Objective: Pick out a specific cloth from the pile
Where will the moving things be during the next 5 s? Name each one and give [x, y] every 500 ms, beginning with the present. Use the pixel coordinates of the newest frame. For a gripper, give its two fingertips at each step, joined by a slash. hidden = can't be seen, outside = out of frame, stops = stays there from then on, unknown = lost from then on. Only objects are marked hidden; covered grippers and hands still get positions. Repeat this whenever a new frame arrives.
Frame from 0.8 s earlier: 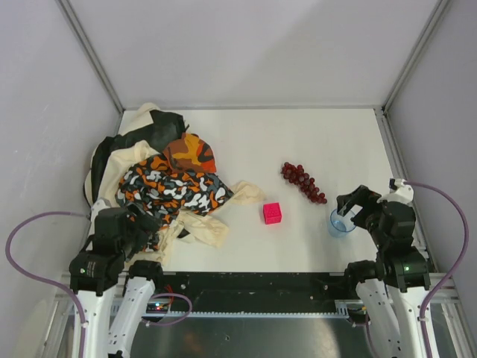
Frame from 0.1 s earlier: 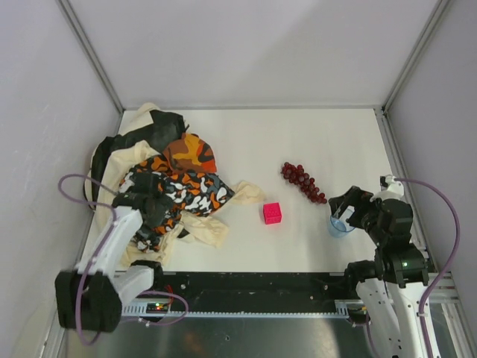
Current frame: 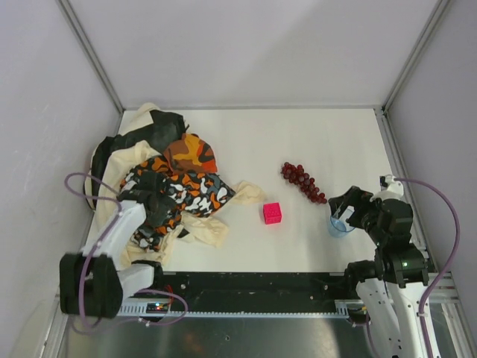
yellow cloth: hidden hidden [152, 185] [151, 184] [151, 184] [149, 186] [150, 186] [152, 185] [165, 173] [221, 137] [353, 86]
black, orange and white camouflage cloth: [171, 194] [164, 146] [157, 99] [172, 96] [191, 110] [188, 109] [185, 109] [184, 109] [183, 108] [183, 109] [187, 110]
cream cloth: [158, 198] [148, 170] [138, 141] [141, 134] [147, 136] [149, 136] [147, 136] [146, 135] [145, 135] [144, 137] [150, 139]
orange and brown camouflage cloth: [189, 155] [199, 143] [210, 130] [212, 127] [212, 128] [210, 129] [207, 133] [205, 135] [205, 135] [181, 155] [186, 153]
black cloth: [136, 146] hidden hidden hidden [111, 139] hidden hidden [110, 139] stops
left gripper: [164, 191]/[170, 210] [152, 145]/[158, 158] [139, 99]/[145, 107] [154, 91]/[159, 99] [169, 94]/[176, 107] [153, 78]/[170, 105] [141, 127]/[164, 151] [132, 164]/[160, 185] [132, 170]/[159, 190] [133, 175]/[162, 195] [138, 175]/[164, 196]
right gripper: [332, 213]/[348, 223] [327, 210]/[343, 222] [322, 208]/[338, 220] [263, 201]/[278, 213] [187, 193]/[197, 204] [161, 189]/[168, 201] [162, 179]/[168, 190] [166, 172]/[171, 180] [180, 154]/[185, 160] [229, 70]/[233, 76] [362, 32]/[366, 39]

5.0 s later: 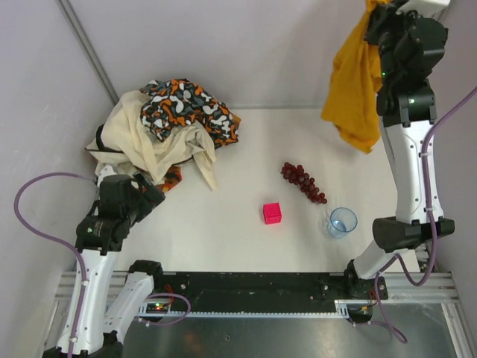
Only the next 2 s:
yellow cloth: [359, 84] [350, 121] [345, 141] stops
left gripper: [138, 175]/[164, 196] [140, 176]/[164, 198] [143, 176]/[166, 199] [145, 178]/[170, 200] [145, 180]/[174, 201]
right gripper: [368, 31]/[372, 38] [363, 87]/[367, 94] [354, 120]/[363, 129] [354, 157]/[368, 170] [359, 193]/[374, 207]

